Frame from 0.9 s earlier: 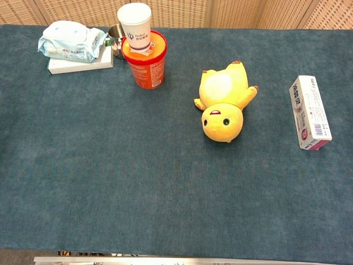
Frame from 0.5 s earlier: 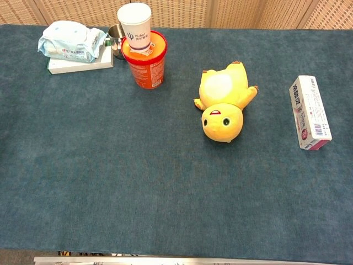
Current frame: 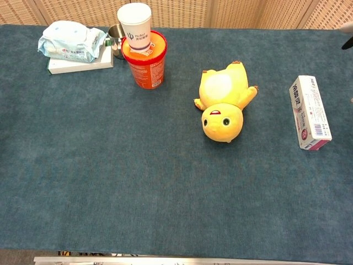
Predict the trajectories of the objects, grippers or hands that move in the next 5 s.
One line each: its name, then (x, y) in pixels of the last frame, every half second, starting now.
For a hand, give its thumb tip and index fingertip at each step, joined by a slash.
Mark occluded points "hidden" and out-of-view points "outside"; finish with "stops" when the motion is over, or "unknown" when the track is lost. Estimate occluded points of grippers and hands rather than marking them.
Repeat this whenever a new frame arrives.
five-fingered robot hand: (351, 100)/(339, 29) (302, 95)/(288, 32) (271, 82)/(255, 38) (234, 83)/(220, 48) (207, 95)/(196, 62) (198, 103)/(191, 75) (197, 110)/(191, 83) (205, 110)/(200, 84) (203, 106)/(198, 78) (200, 113)/(194, 86) (206, 113)/(201, 86)

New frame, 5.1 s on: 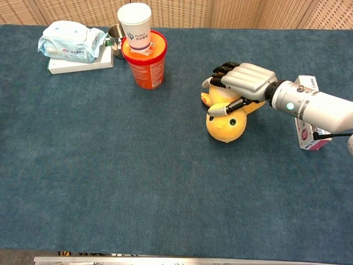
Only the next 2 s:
five-fingered robot hand: (208, 113)/(202, 86) (208, 114)/(202, 86) (219, 111)/(212, 78) (280, 87)/(271, 32) outside

